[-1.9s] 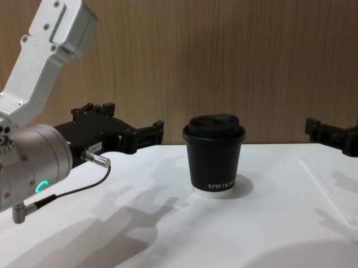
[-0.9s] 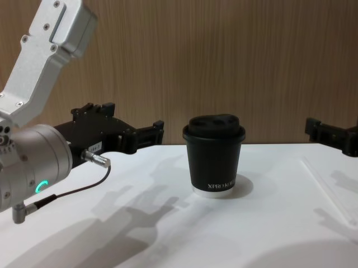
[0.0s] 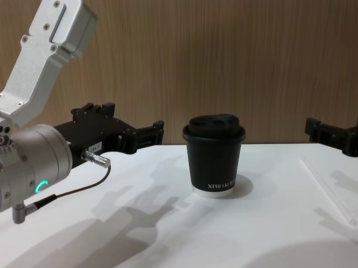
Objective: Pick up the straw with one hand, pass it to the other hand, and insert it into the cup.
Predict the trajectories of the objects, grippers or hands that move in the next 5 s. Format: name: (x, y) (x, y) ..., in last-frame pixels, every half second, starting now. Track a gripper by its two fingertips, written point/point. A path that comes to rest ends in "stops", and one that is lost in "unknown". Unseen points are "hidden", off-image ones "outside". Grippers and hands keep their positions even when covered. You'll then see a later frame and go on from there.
right gripper: (309, 127)/(357, 124) (309, 127)/(357, 124) (310, 141)/(357, 137) (311, 152)/(357, 148) (310, 166)/(357, 160) (311, 176)/(357, 169) (311, 183)/(357, 176) (309, 188)/(357, 181) (308, 193)/(357, 185) (307, 197)/(357, 188) (309, 198)/(351, 190)

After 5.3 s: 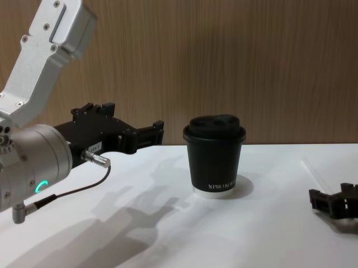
white straw: (327, 190) (320, 189) (317, 178) (320, 144) (311, 100) (295, 58) (279, 24) (274, 6) (274, 1) stops
left gripper: (160, 132)/(110, 111) (160, 132)/(110, 111) (160, 132)/(110, 111) (160, 132)/(110, 111) (160, 132)/(110, 111) (160, 132)/(110, 111) (160, 131)/(111, 110) (165, 125)/(115, 106) (179, 97)/(131, 88) (196, 48)/(153, 58) (215, 0)/(175, 25)
right gripper: (313, 197)/(345, 191) (327, 196)/(335, 194) (332, 189)/(338, 188) (337, 158)/(343, 157) (333, 118)/(339, 116) (324, 82)/(330, 78) (310, 52)/(316, 47) (300, 31)/(305, 25) (297, 23)/(303, 16) (296, 20)/(303, 14) (296, 20)/(302, 13)

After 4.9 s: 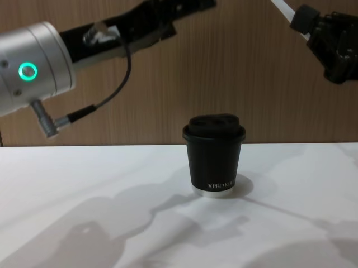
white straw: (276, 1) (276, 1) (276, 1) (276, 1) (276, 1) (276, 1) (275, 1) (275, 1) (273, 11) (259, 26) (230, 23)
left gripper: (213, 0)/(172, 29) (225, 0)/(186, 8) (243, 0)/(205, 0) (256, 0)/(220, 0) (256, 0)/(229, 0) (248, 0)/(236, 0) (244, 0)/(238, 0) (243, 0)/(237, 0) (245, 0)/(238, 0) (247, 0)/(241, 0) outside
right gripper: (296, 20)/(302, 13) (296, 20)/(302, 13) (296, 20)/(302, 13) (296, 20)/(302, 13) (296, 20)/(302, 13) (296, 20)/(302, 13) (291, 21)/(304, 10) (283, 23)/(306, 6) (276, 27)/(310, 2) (274, 31)/(313, 0) (274, 31)/(313, 0)

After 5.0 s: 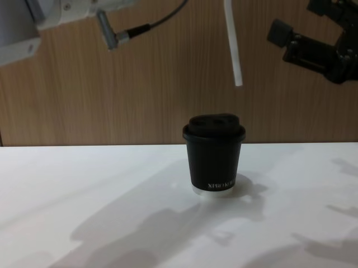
white straw: (230, 23) (210, 23) (195, 31) (191, 44) (192, 49) (194, 52) (195, 56) (195, 61) (196, 67) (199, 74) (202, 84)
left gripper: outside outside outside outside (196, 0)/(189, 0) (198, 0)/(190, 1) (199, 2)/(192, 4) (200, 9)/(192, 10) (201, 15)/(192, 17) (209, 19)/(190, 21) (222, 21)/(185, 24)
right gripper: (274, 31)/(313, 0) (274, 31)/(313, 0) (274, 31)/(313, 0) (274, 31)/(313, 0) (274, 31)/(313, 0) (274, 31)/(313, 0) (274, 31)/(313, 0) (274, 31)/(313, 0) (274, 31)/(313, 0) (274, 27)/(314, 0) (277, 18)/(315, 0)

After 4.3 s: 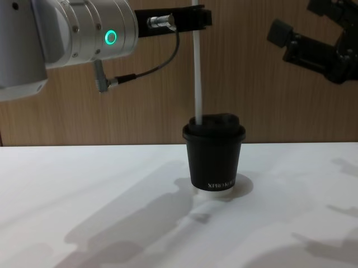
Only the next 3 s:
white straw: (197, 70) (200, 80) (203, 90) (205, 100) (204, 109) stops
left gripper: (204, 18)/(192, 20) (217, 20)/(187, 23) (230, 22)/(182, 26) (237, 26)/(180, 30) (235, 35)/(182, 35) (233, 37)/(181, 37) (230, 39)/(180, 39)
right gripper: (274, 31)/(313, 0) (276, 21)/(315, 0) (278, 12)/(316, 0) (282, 7)/(321, 5) (288, 9)/(330, 18) (285, 22)/(327, 35) (282, 34)/(325, 52)

